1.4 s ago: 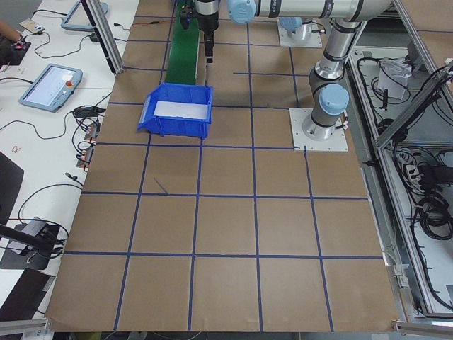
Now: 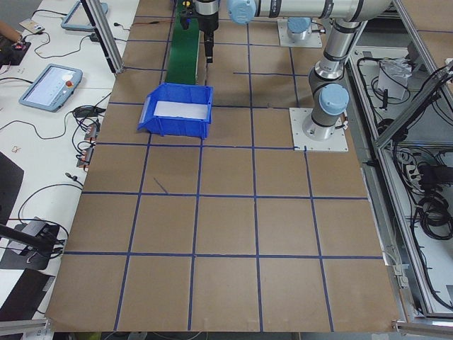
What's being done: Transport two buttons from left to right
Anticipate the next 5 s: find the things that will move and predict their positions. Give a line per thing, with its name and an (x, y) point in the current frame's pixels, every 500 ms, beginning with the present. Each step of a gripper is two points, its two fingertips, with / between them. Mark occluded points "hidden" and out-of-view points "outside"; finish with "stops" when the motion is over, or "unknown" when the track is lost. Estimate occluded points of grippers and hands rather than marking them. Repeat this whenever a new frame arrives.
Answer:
robot's right gripper: (189, 3)/(175, 2) (191, 6)/(177, 7) (192, 7)/(178, 8) (192, 8)/(179, 9) (188, 5)/(181, 6) outside outside outside outside outside outside

